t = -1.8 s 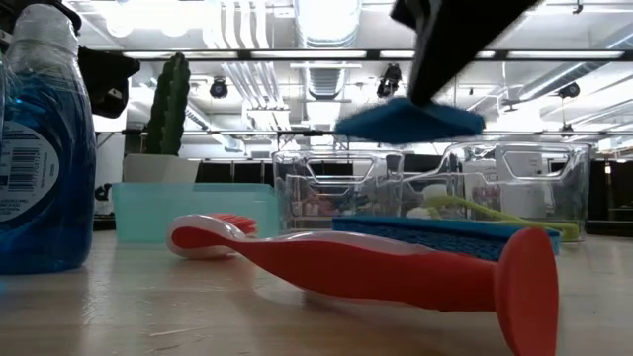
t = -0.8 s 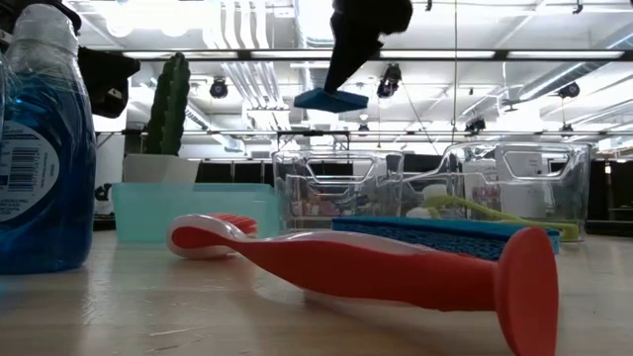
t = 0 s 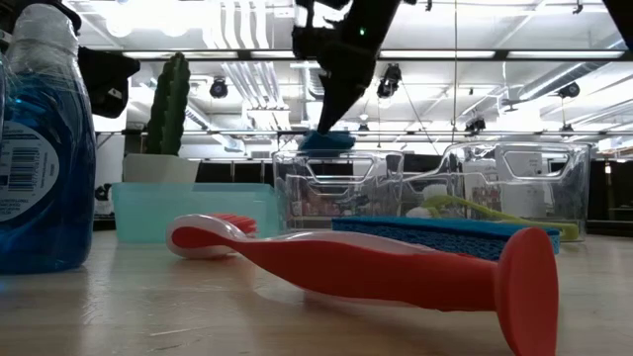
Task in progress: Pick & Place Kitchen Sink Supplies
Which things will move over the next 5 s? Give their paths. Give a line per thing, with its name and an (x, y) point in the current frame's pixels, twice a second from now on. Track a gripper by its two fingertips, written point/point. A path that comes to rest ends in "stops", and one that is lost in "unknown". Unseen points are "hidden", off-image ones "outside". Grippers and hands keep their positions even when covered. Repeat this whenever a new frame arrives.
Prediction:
blue sponge: (326, 143) (331, 179) (332, 200) (330, 208) (325, 220) (322, 228) stops
robot's right gripper: (322, 133)/(322, 133) (329, 168)/(329, 168) (330, 186)/(330, 186) (322, 203)/(322, 203) (315, 199)/(316, 199) (313, 192)/(316, 192) (318, 132)/(319, 134) (358, 74)/(355, 83) (506, 117)/(488, 125) (556, 206)/(493, 195) (556, 272)/(494, 246)

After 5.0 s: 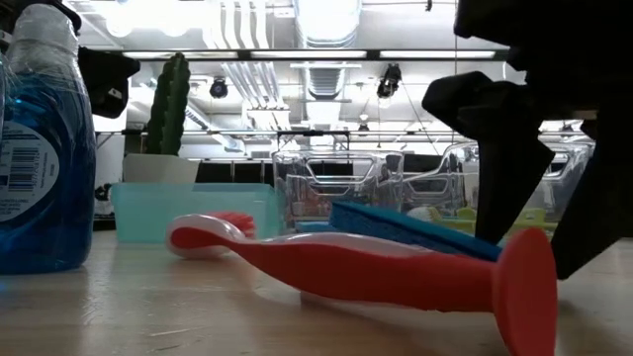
blue sponge: (435, 238) (432, 237) (412, 173) (372, 105) (347, 108) (336, 139) (333, 180) (333, 205) (330, 215) stops
robot's right gripper: (556, 272)/(494, 246) (542, 294)/(510, 280) (469, 150)/(469, 150) (403, 70)/(403, 69) (356, 81)/(356, 81) (337, 118)/(337, 118) (334, 164)/(334, 164) (331, 176)/(331, 176) (323, 156)/(325, 154) (326, 112)/(326, 114) (396, 118)/(386, 121)

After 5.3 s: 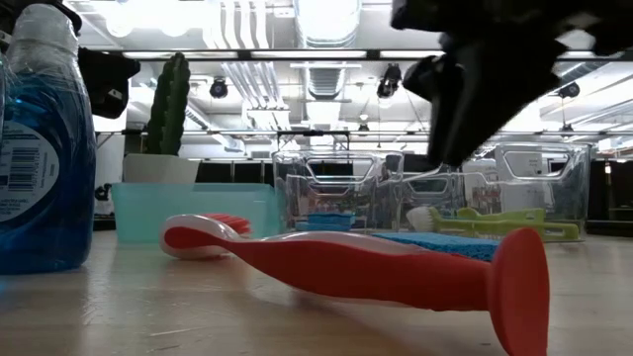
blue sponge: (447, 246) (441, 245) (435, 243) (405, 223) (338, 101) (332, 80) (326, 144) (330, 165) (324, 178) (327, 189) (329, 194)
robot's right gripper: (452, 162)/(436, 162) (484, 236)/(460, 229) (480, 281)/(458, 269) (434, 219)/(434, 219) (349, 99)/(348, 99) (332, 86)/(332, 86) (326, 142)/(326, 142) (327, 161)/(327, 161) (318, 170)/(318, 170) (323, 185)/(323, 185) (324, 192)/(324, 192)

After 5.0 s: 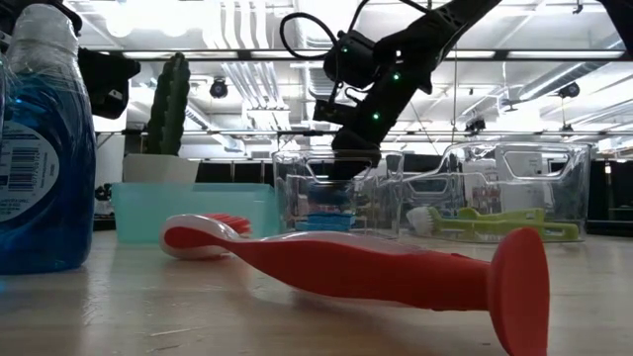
blue sponge: (329, 194) (329, 207) stops
robot's right gripper: (324, 192)/(324, 192) (327, 201)/(327, 201) (314, 182)/(316, 180) (302, 133)/(302, 133) (342, 72)/(329, 80) (392, 145)/(367, 153) (400, 265)/(366, 253) (376, 275)/(358, 265) (371, 252)/(370, 252) (334, 125)/(334, 125) (337, 108)/(337, 108)

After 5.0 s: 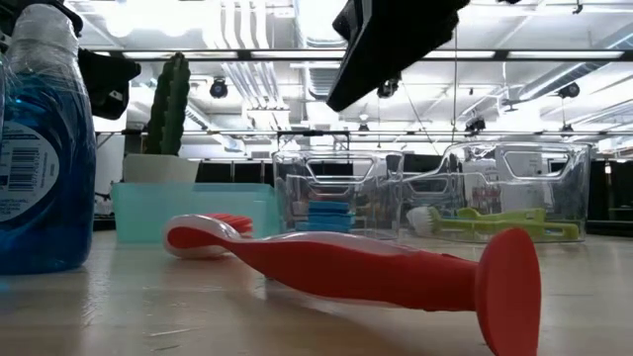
blue sponge: hidden hidden hidden hidden (351, 201) (332, 138) (328, 143) (324, 148) (323, 156) (331, 177) (329, 189)
robot's right gripper: (337, 108)/(337, 108) (344, 223)/(332, 217) (347, 278)/(333, 266) (366, 280)/(366, 279) (358, 183)/(358, 183) (338, 121)/(338, 121) (326, 75)/(326, 75) (316, 117)/(316, 117) (318, 148)/(318, 148) (323, 174)/(323, 174) (322, 184)/(322, 184)

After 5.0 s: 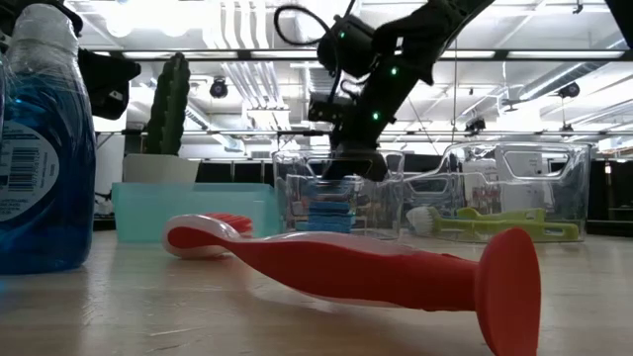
red dish brush: (352, 269) (352, 269) (352, 269) (352, 269) (352, 269) (352, 269) (356, 270) (365, 272) (354, 210) (407, 87) (468, 59)
robot's right gripper: (322, 184)/(322, 184) (321, 203)/(321, 201) (316, 174)/(315, 167) (305, 119)/(307, 114) (271, 53)/(275, 66) (244, 118)/(264, 144) (213, 223)/(244, 233) (232, 252)/(256, 255) (281, 212)/(285, 213) (346, 91)/(348, 93) (414, 72)/(418, 72)

